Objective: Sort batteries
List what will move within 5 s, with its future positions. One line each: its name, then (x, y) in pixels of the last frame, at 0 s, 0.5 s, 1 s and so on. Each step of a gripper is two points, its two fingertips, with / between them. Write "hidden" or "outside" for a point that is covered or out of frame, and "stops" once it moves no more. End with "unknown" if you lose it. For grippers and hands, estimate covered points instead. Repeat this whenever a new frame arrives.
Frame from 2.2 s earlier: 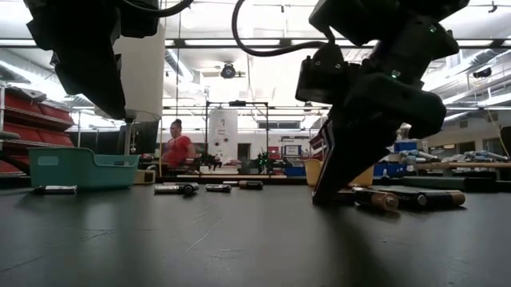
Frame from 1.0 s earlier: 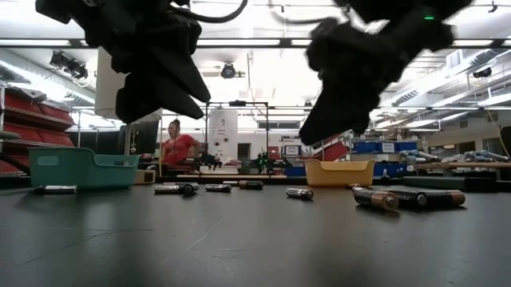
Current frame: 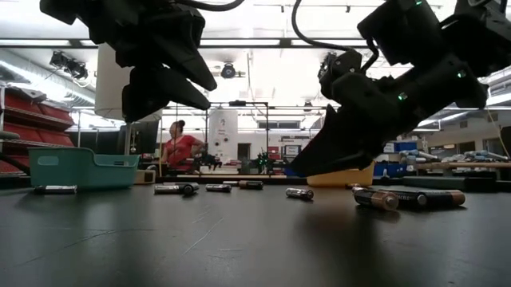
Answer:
black and silver battery: (299, 194) (299, 194) (299, 194) (298, 194) (283, 183) (249, 129) (231, 46) (229, 2) hidden hidden hidden
left gripper: (216, 88)/(209, 108) (208, 93)/(203, 113) (202, 98)/(197, 117) (200, 100)/(194, 120) (194, 109)/(188, 127) (202, 110)/(195, 126) (237, 57)/(236, 81) (263, 0)/(270, 28) (271, 0)/(279, 15) (274, 0)/(281, 11) (276, 0)/(283, 8)
right gripper: (301, 177)/(290, 166) (297, 187)/(289, 178) (293, 196)/(287, 188) (287, 198)/(284, 191) (274, 188)/(272, 181) (248, 135)/(245, 128) (230, 50)/(228, 44) (229, 3)/(229, 0) (236, 0)/(236, 0) stops

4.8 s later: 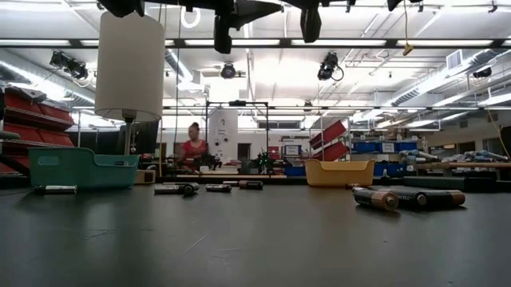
black and silver battery: hidden hidden hidden hidden hidden hidden hidden hidden hidden (240, 20) (217, 24)
left gripper: (275, 0)/(282, 8) (278, 0)/(284, 8) (276, 0)/(281, 8) (278, 0)/(281, 4) (279, 0)/(282, 2) (280, 0)/(282, 2) (281, 3)/(282, 7) (280, 14)/(276, 25) (249, 9)/(245, 26) (206, 10)/(202, 30) (208, 12)/(203, 32)
right gripper: (236, 0)/(236, 0) (237, 0)/(236, 0) (238, 2)/(237, 0) (238, 4)/(237, 0) (238, 4)/(237, 0) (239, 4)/(238, 0) (242, 3)/(241, 0) (256, 0)/(255, 0) (269, 6)/(268, 3) (240, 26)/(239, 16) (217, 30)/(215, 20)

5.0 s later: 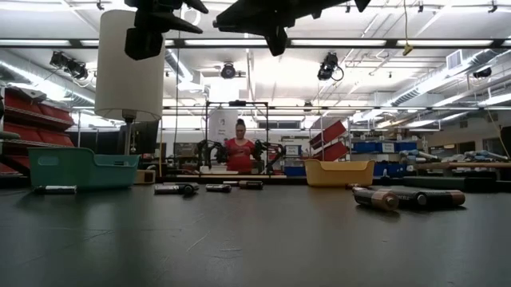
black and silver battery: (217, 24) (213, 14) (212, 4) (214, 3) (217, 6) (224, 15) (190, 59) (104, 112) hidden hidden hidden
left gripper: (208, 12)/(203, 32) (209, 0)/(212, 18) (215, 0)/(218, 12) (218, 1)/(220, 10) (220, 2)/(222, 12) (222, 11)/(221, 20) (191, 49)/(187, 56) (111, 104)/(104, 106) (97, 115)/(84, 117) (144, 95)/(137, 104) (157, 135)/(149, 139)
right gripper: (217, 30)/(215, 20) (216, 20)/(214, 10) (214, 8)/(212, 1) (215, 6)/(213, 0) (216, 6)/(213, 0) (213, 10)/(200, 0) (243, 39)/(235, 30) (250, 54)/(243, 44) (248, 53)/(242, 39) (257, 55)/(252, 41) (271, 49)/(266, 34)

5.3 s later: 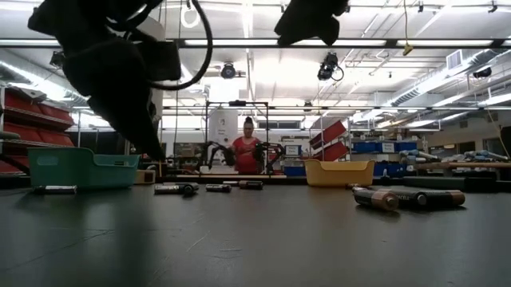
left gripper: (164, 159)/(157, 160) (168, 172)/(161, 172) (177, 174)/(167, 175) (207, 136)/(201, 142) (218, 105)/(211, 114) (217, 109)/(213, 113) (225, 129)/(222, 134) (236, 121)/(232, 127) (248, 106)/(242, 114) (253, 101)/(246, 109) (253, 101)/(245, 109)
right gripper: (279, 45)/(275, 30) (287, 45)/(283, 29) (287, 45)/(283, 29) (268, 23)/(265, 10) (268, 16)/(266, 8) (302, 62)/(297, 55) (336, 133)/(332, 129) (353, 163)/(345, 160) (366, 183)/(354, 180) (367, 192)/(355, 189) (362, 192)/(351, 189)

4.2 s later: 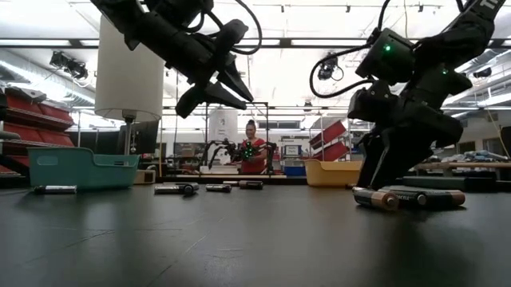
black and silver battery: (364, 191) (363, 191) (361, 191) (353, 183) (335, 163) (318, 143) (275, 72) (270, 68) (269, 66) (270, 71) (182, 129)
left gripper: (253, 100)/(246, 108) (253, 101)/(246, 109) (253, 101)/(245, 110) (253, 99)/(246, 109) (255, 94)/(248, 105) (256, 89)/(251, 102) (255, 73)/(249, 96) (263, 59)/(261, 83) (271, 58)/(279, 78) (271, 69)/(280, 79) (187, 128)/(182, 132)
right gripper: (370, 191)/(357, 188) (365, 192)/(353, 189) (359, 192)/(350, 189) (350, 185)/(341, 181) (333, 166)/(326, 161) (317, 147)/(311, 140) (272, 75)/(268, 66) (267, 71)/(262, 61) (267, 69)/(262, 59) (272, 72)/(267, 64) (306, 74)/(303, 67)

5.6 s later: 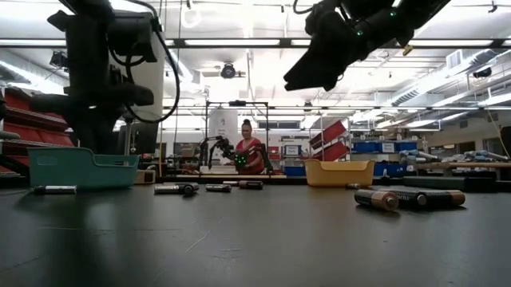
black and silver battery: (55, 190) (55, 190) (55, 190) (55, 190) (55, 190) (54, 190) (53, 191) (51, 191) (70, 191) (75, 192) (63, 194)
left gripper: (101, 163)/(91, 163) (131, 123)/(124, 126) (61, 132)/(48, 131) (52, 152)/(33, 152) (62, 171)/(36, 175) (68, 182)/(43, 187) (64, 187)/(45, 192) (61, 192)/(48, 197) (92, 184)/(86, 187) (127, 155)/(115, 154) (128, 132)/(107, 124)
right gripper: (286, 89)/(283, 77) (286, 88)/(284, 76) (279, 78)/(278, 65) (275, 67)/(275, 53) (272, 59)/(273, 45) (272, 58)/(272, 44) (272, 59)/(272, 45) (272, 59)/(272, 46) (272, 60)/(272, 46) (273, 62)/(273, 48) (275, 65)/(275, 50)

